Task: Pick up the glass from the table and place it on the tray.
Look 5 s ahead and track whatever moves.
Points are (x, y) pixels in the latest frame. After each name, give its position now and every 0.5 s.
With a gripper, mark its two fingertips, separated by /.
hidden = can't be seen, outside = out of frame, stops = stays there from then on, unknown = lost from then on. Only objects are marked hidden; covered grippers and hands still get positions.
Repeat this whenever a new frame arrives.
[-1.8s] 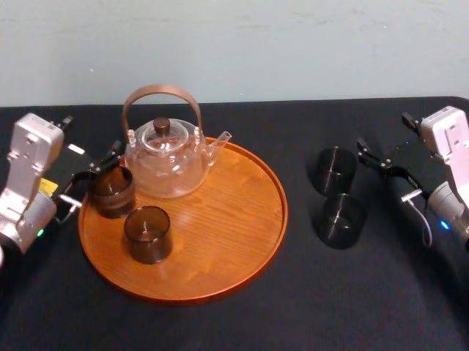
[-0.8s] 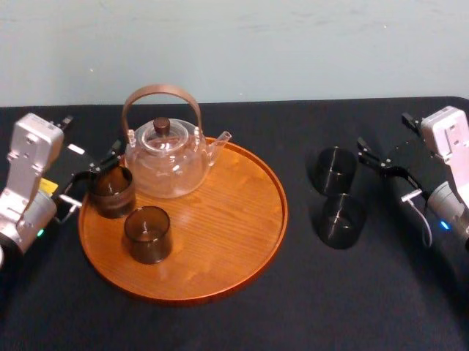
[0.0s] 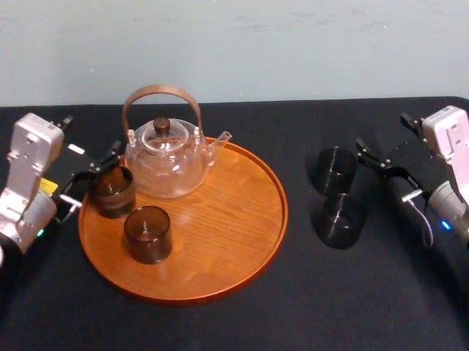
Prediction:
robot's right gripper: (361, 139)/(402, 117) (361, 151)/(401, 130) (360, 179)/(397, 154) (358, 215)/(389, 182) (355, 237)/(380, 201) (352, 234)/(378, 202) (344, 232)/(370, 203) (338, 231)/(364, 203) (330, 229)/(356, 202) (327, 228)/(353, 202) (328, 227)/(352, 203)

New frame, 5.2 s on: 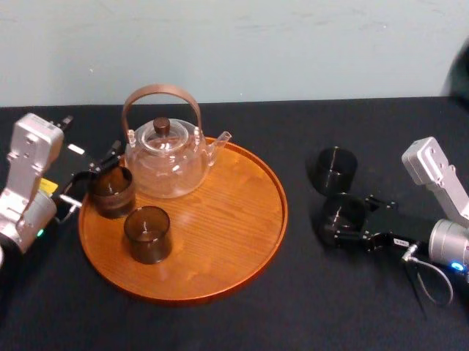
smoky glass cup: (341, 220) (341, 215) (327, 204) (289, 195) (250, 204) (233, 221) (229, 232) (228, 237) (226, 238) stops
robot's right gripper: (328, 227)/(352, 203) (329, 225)/(352, 200) (316, 214)/(337, 185) (272, 205)/(291, 173) (236, 215)/(253, 181) (220, 235)/(235, 202) (216, 245)/(231, 211) (216, 249)/(231, 216) (216, 249)/(232, 215) stops

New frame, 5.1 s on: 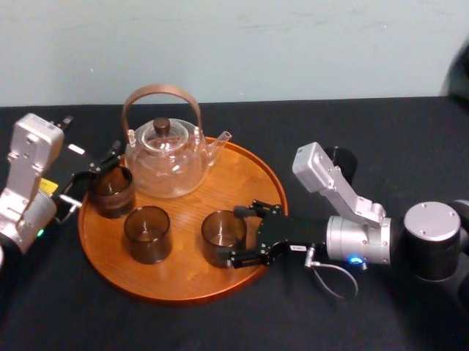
robot's right gripper: (219, 249)/(235, 212) (237, 250)/(253, 213) (269, 240)/(287, 203) (305, 215)/(328, 184) (332, 184)/(362, 162) (346, 180)/(378, 163) (342, 188)/(374, 172) (332, 184)/(364, 169) (325, 181)/(356, 166) (321, 175)/(352, 161) (318, 175)/(349, 160)

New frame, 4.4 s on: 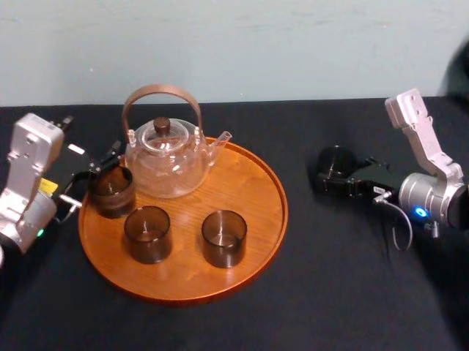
smoky glass cup: (335, 171) (335, 171) (335, 170) (334, 170) (330, 154) (300, 150) (266, 157) (250, 168) (246, 177) (245, 182) (244, 184)
robot's right gripper: (322, 176)/(354, 163) (318, 175)/(349, 160) (319, 174)/(348, 161) (319, 174)/(348, 161) (316, 160)/(344, 145) (286, 156)/(310, 136) (250, 165)/(271, 142) (236, 177)/(257, 154) (232, 186)/(253, 164) (231, 192)/(252, 169) (232, 193)/(253, 170)

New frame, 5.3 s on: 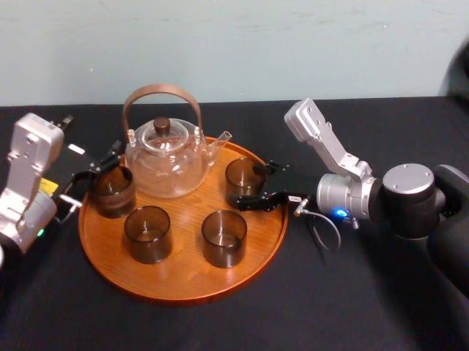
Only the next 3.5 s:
robot's right gripper: (231, 195)/(255, 169) (231, 194)/(255, 169) (245, 193)/(267, 167) (278, 193)/(300, 164) (311, 176)/(335, 149) (330, 155)/(362, 135) (334, 148)/(369, 132) (333, 149)/(369, 135)

